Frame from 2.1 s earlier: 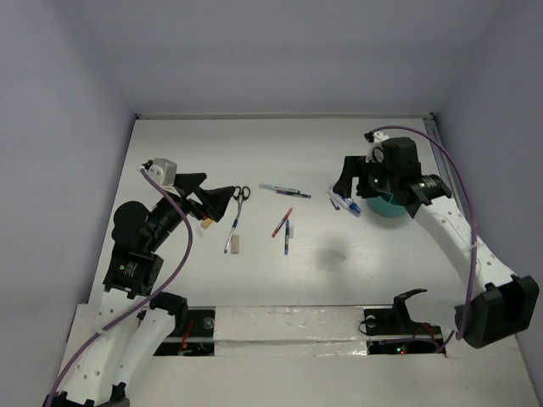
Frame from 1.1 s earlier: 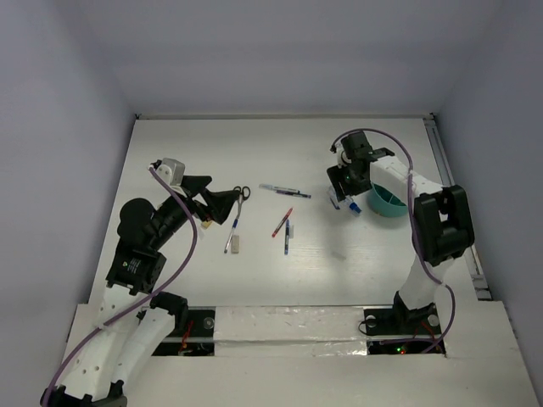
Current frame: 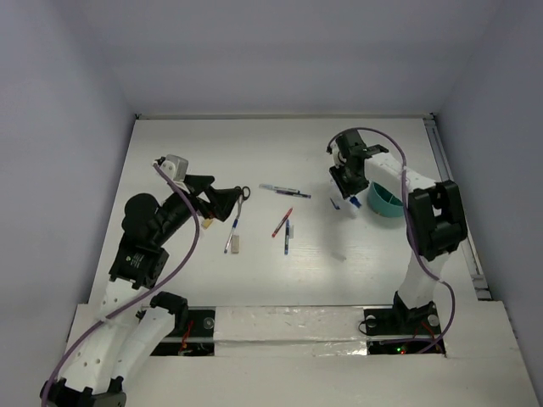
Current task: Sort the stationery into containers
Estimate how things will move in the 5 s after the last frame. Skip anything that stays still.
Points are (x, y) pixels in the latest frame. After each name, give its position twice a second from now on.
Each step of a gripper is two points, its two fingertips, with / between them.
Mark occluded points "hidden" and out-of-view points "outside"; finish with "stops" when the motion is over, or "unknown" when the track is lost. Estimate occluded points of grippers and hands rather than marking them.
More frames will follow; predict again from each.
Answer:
clear spray bottle with blue cap: (347, 192) (300, 189) (282, 209) (278, 213) (280, 207) (281, 197) (271, 175) (271, 173) (271, 173) (273, 173) (306, 166)
robot's left gripper: (216, 177)/(242, 188) (248, 188)/(261, 192) (260, 196)/(270, 195) (265, 199)/(271, 199) (266, 202)/(269, 202) (265, 188)/(267, 188) (255, 171)/(254, 171) (255, 170)/(253, 170) (255, 170)/(254, 170) (255, 170)/(253, 172) (247, 169)/(255, 173)
robot's right gripper: (345, 197)/(352, 194) (294, 203)/(300, 197) (279, 220)/(284, 213) (277, 220)/(282, 213) (276, 218)/(280, 210) (279, 213)/(296, 191) (280, 197)/(292, 184) (269, 183)/(274, 173) (267, 178)/(269, 172) (269, 176)/(272, 171) (284, 171)/(291, 167)

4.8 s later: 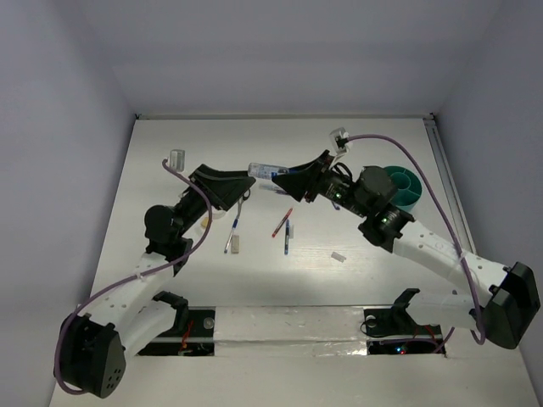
clear spray bottle with blue cap: (277, 173) (350, 154) (374, 164) (398, 173) (404, 175) (403, 178) stops
robot's left gripper: (251, 171)/(254, 177) (224, 175)/(245, 183) (220, 206)/(244, 219) (221, 210)/(244, 226) (221, 211)/(244, 227) (220, 211)/(244, 226) (221, 212)/(245, 227) (204, 208)/(231, 213) (171, 209)/(199, 204) stops
robot's right gripper: (273, 174)/(278, 170) (339, 155)/(349, 155) (390, 164)/(401, 166) (402, 174)/(413, 177) (402, 173)/(412, 176) (402, 176)/(412, 179) (394, 172)/(416, 177) (280, 204)/(287, 201) (236, 253)/(252, 245) (231, 244)/(240, 240) (243, 237)/(247, 236)

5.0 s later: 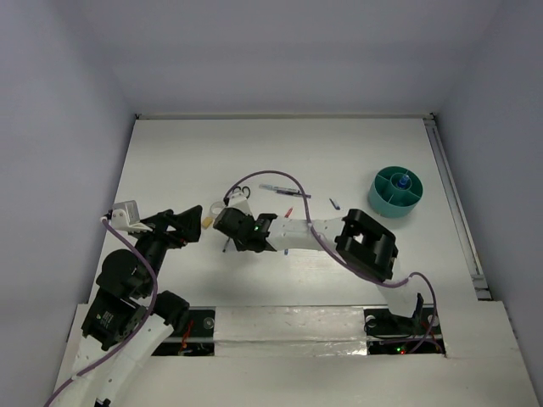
robot's left gripper: (172, 209)/(200, 205) (171, 209)/(199, 206) (171, 209)/(199, 206) (171, 209)/(199, 206) (171, 209)/(199, 206) (174, 208)/(201, 205) (203, 211)/(223, 207) (201, 215)/(215, 212) (199, 218)/(211, 216) (204, 221)/(212, 221) (206, 216)/(211, 216)
robot's right gripper: (243, 237)/(247, 236) (344, 176)/(349, 176) (380, 188)/(385, 187) (381, 187)/(386, 186) (383, 187)/(392, 185) (373, 178)/(381, 177) (336, 192)/(342, 192) (329, 207)/(335, 205) (331, 205)/(337, 203) (330, 206)/(336, 204) (326, 209)/(334, 206)

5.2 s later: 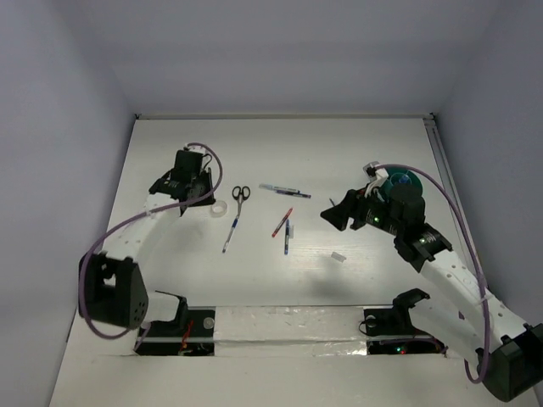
small yellow eraser: hidden (258, 206) (275, 216) (271, 215) hidden hidden hidden (343, 176) hidden hidden hidden
robot's left gripper: (207, 199)/(212, 199) (263, 214)/(267, 216) (271, 215)/(275, 218) (271, 218)/(274, 221) (270, 220)/(274, 223) (268, 219)/(273, 223) (254, 208)/(279, 226) (241, 213)/(270, 225) (235, 210)/(264, 221) (233, 209)/(263, 220) (210, 197)/(240, 200)
robot's right gripper: (320, 213)/(332, 208) (303, 209)/(311, 206) (278, 216)/(285, 215) (271, 213)/(275, 213) (266, 216)/(270, 216) (270, 216)/(271, 216) (310, 182)/(311, 182) (373, 173)/(375, 173) (388, 180)/(390, 180) (377, 180)/(395, 180) (294, 173)/(295, 173)

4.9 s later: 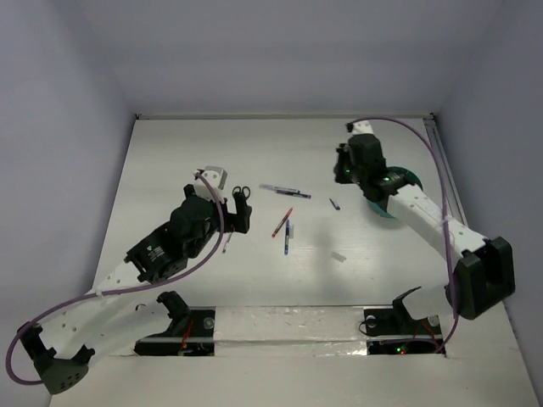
black-handled scissors: (241, 198) (241, 198) (241, 200) (242, 201) (245, 200) (251, 198) (259, 203) (261, 213) (261, 211) (257, 207) (254, 200)
robot's left gripper: (218, 201)/(249, 207) (193, 192)/(223, 191) (197, 192)/(226, 192) (197, 192)/(226, 191) (199, 191)/(225, 190) (217, 189)/(229, 190) (242, 192)/(255, 193) (252, 193)/(260, 193) (250, 197)/(259, 197) (255, 196)/(256, 196) (245, 181)/(246, 180)
robot's right gripper: (332, 169)/(333, 169) (243, 185)/(249, 183) (247, 192)/(254, 190) (246, 192)/(251, 190) (247, 192)/(247, 192) (252, 187)/(252, 187) (257, 192)/(257, 192) (255, 199)/(255, 199) (258, 195)/(258, 195) (259, 195)/(266, 190) (272, 213)/(285, 199)

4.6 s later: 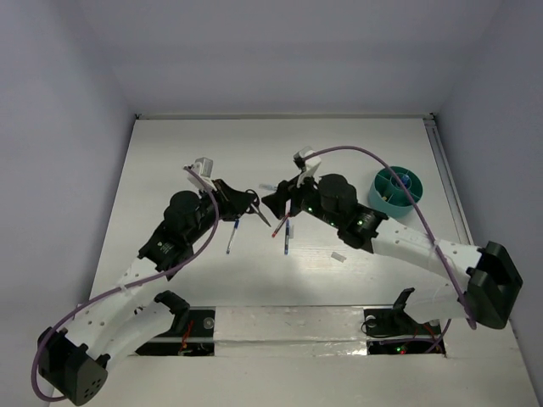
black-handled scissors: (255, 206) (254, 199) (253, 192) (254, 192) (279, 184) (367, 184) (406, 196) (420, 200) (414, 200) (410, 200) (408, 201)
robot's left gripper: (252, 194)/(253, 194) (246, 180)/(247, 180) (244, 178)/(244, 178) (243, 180)/(243, 180) (229, 186)/(245, 182) (219, 197)/(246, 204) (211, 207)/(238, 219) stops
robot's right gripper: (261, 199)/(275, 188) (268, 216)/(280, 204) (254, 205)/(260, 198) (252, 193)/(252, 193) (272, 181)/(272, 181) (368, 186)/(368, 186) (411, 196)/(411, 196) (420, 197)/(420, 197) (411, 196)/(411, 196) (408, 200)/(408, 200) (408, 199)/(410, 203)

